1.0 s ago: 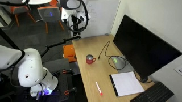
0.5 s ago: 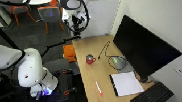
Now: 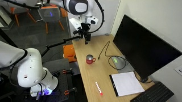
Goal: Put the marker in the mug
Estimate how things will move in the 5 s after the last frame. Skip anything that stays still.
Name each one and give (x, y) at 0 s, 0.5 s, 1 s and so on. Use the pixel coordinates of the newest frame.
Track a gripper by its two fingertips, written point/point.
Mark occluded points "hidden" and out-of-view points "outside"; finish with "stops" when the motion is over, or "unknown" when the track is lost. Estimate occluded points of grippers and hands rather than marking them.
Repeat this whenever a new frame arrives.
gripper: (87, 44)/(82, 38) (98, 53)/(90, 50) (101, 57)/(92, 55) (101, 57)/(92, 55) (106, 66)/(96, 65) (105, 72)/(95, 73) (104, 77)/(95, 77) (105, 76)/(96, 78) (101, 78)/(93, 81) (101, 82)/(94, 86) (102, 85)/(95, 88)

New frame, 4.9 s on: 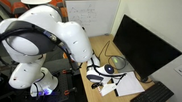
white marker with red cap: (99, 89) (100, 89) (100, 88) (98, 80) (94, 70) (92, 62) (91, 59) (90, 55) (89, 52) (88, 53) (89, 55)
gripper: (101, 84)/(94, 88) (102, 87)/(96, 90) (101, 87)/(100, 88) (98, 80)/(97, 81) (94, 70)/(93, 70) (92, 63)/(91, 64) (91, 57)/(90, 58) (89, 55)/(89, 56) (89, 51)/(88, 53) (86, 51)/(85, 52) (87, 52)/(86, 53)

